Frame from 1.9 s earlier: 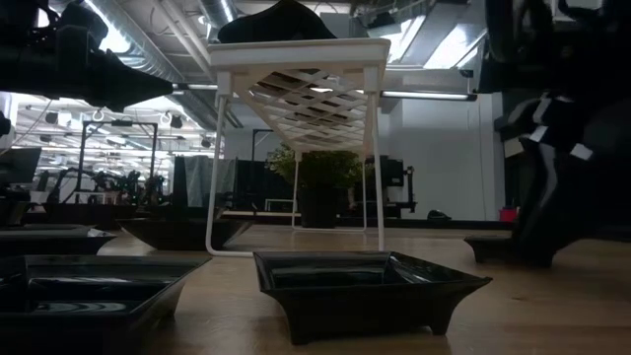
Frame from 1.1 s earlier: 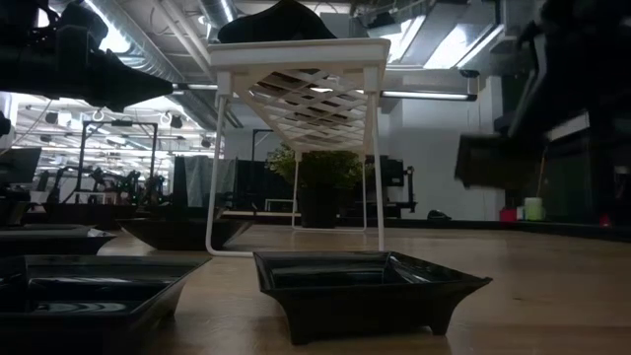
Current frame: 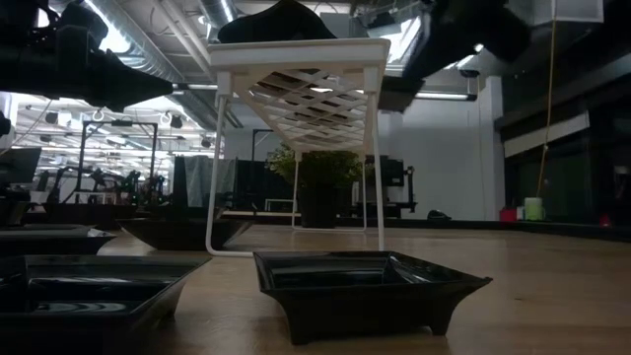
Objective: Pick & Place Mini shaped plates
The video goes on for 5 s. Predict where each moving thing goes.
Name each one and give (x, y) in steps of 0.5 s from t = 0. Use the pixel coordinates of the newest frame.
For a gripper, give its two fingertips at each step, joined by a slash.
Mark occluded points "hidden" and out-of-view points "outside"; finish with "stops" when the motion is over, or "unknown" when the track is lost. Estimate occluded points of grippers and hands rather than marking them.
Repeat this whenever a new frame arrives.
small black square plate: (388, 94) (366, 90) (345, 87) (332, 86) (326, 86) (321, 89) stops
robot's right gripper: (395, 81)/(395, 81) (356, 75)/(356, 75) (341, 82)/(341, 82) (335, 82)/(335, 82) (330, 79)/(330, 78) (326, 76)/(326, 75) (328, 79)/(323, 74) (337, 54)/(332, 50) (377, 49)/(371, 51) (441, 76)/(434, 80) (494, 99)/(483, 104)

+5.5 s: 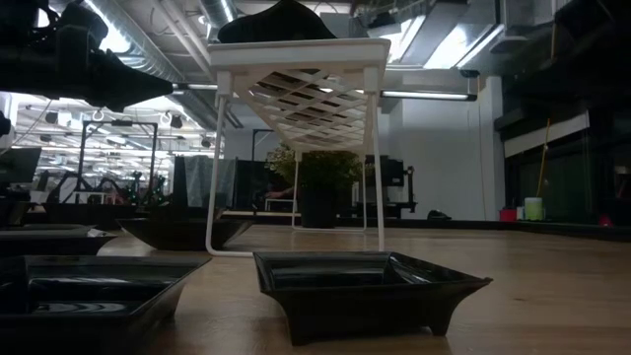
robot's left gripper: (171, 89)/(170, 88) (171, 89)/(170, 88) (171, 89)/(170, 88) (171, 89)/(170, 88) (171, 89)/(170, 88) (171, 89)/(170, 88) (171, 89)/(170, 88) (171, 89)/(170, 88) (171, 89)/(170, 88) (172, 73)/(171, 70) (171, 61)/(169, 58)
robot's right gripper: (516, 82)/(505, 88) (533, 67)/(521, 74) (574, 20)/(555, 28) (543, 62)/(529, 65) (513, 80)/(504, 83) stops

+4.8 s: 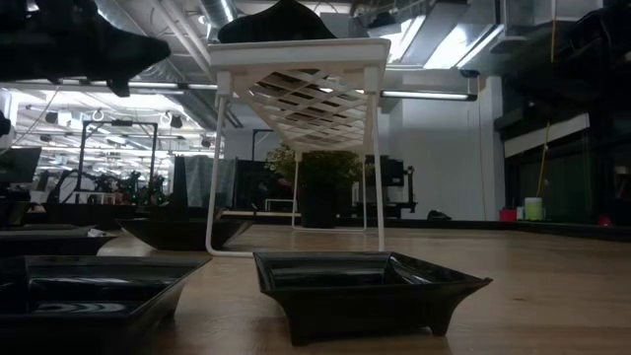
small black flared plate: (87, 216) (87, 216) (87, 216) (87, 216) (87, 216) (87, 216) (87, 216) (87, 216) (87, 216) (78, 216) (69, 216)
robot's left gripper: (169, 50)/(167, 46) (180, 76)/(179, 75) (148, 88)/(144, 84) (52, 146)/(48, 143) (54, 166)/(41, 165) (50, 182)/(39, 184) (72, 183)/(64, 186) (59, 198)/(52, 205) (75, 198)/(71, 204) (74, 200)/(73, 201) (72, 195)/(72, 195)

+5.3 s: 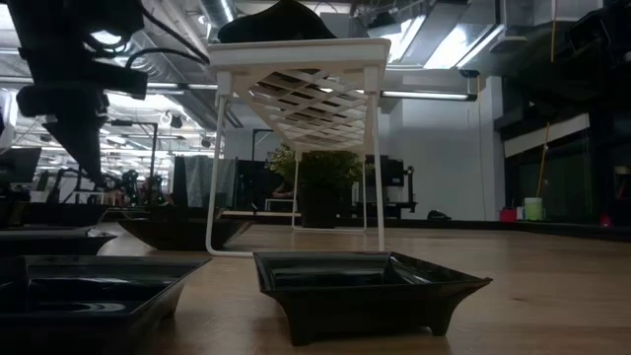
small black flared plate: (64, 216) (64, 216) (64, 216) (64, 216) (67, 216) (89, 198) (136, 151) (191, 90) (225, 80) (253, 83) (281, 86)
robot's left gripper: (94, 173)/(94, 173) (77, 174)/(77, 174) (68, 190)/(68, 192) (67, 202)/(65, 208) (67, 204)/(67, 205) (84, 188)/(84, 188) (130, 136)/(130, 136) (183, 69)/(183, 69) (223, 26)/(223, 26) outside outside

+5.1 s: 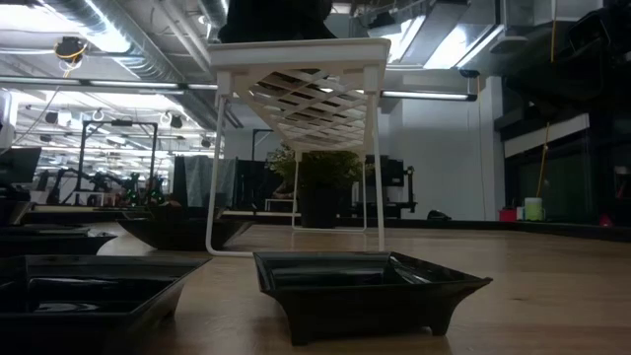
robot's left gripper: outside outside outside outside (206, 27)/(201, 23) (183, 106)/(183, 104) (181, 129)/(182, 128) (183, 133)/(184, 132) (180, 142)/(181, 141) (159, 171)/(157, 172) (167, 170)/(163, 170)

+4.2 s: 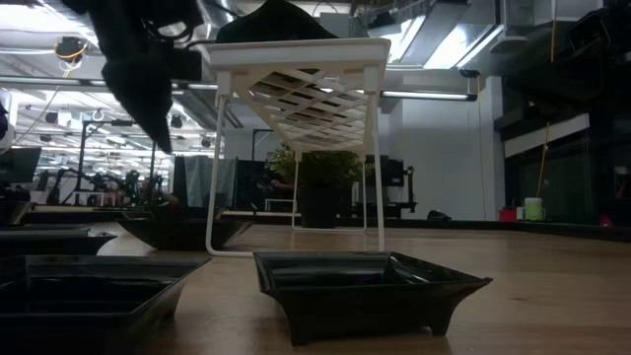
small black flared plate: (183, 217) (183, 217) (183, 217) (183, 217) (183, 217) (184, 217) (186, 215) (193, 165) (207, 119) (225, 79) (254, 71)
robot's left gripper: (166, 152)/(165, 151) (156, 175)/(153, 176) (165, 169)/(159, 170) (170, 195)/(162, 199) (167, 206)/(160, 211) (171, 208)/(171, 208) (165, 207)/(165, 208) (175, 156)/(175, 156) (188, 97)/(188, 97) (208, 61)/(208, 61) (227, 18)/(227, 18)

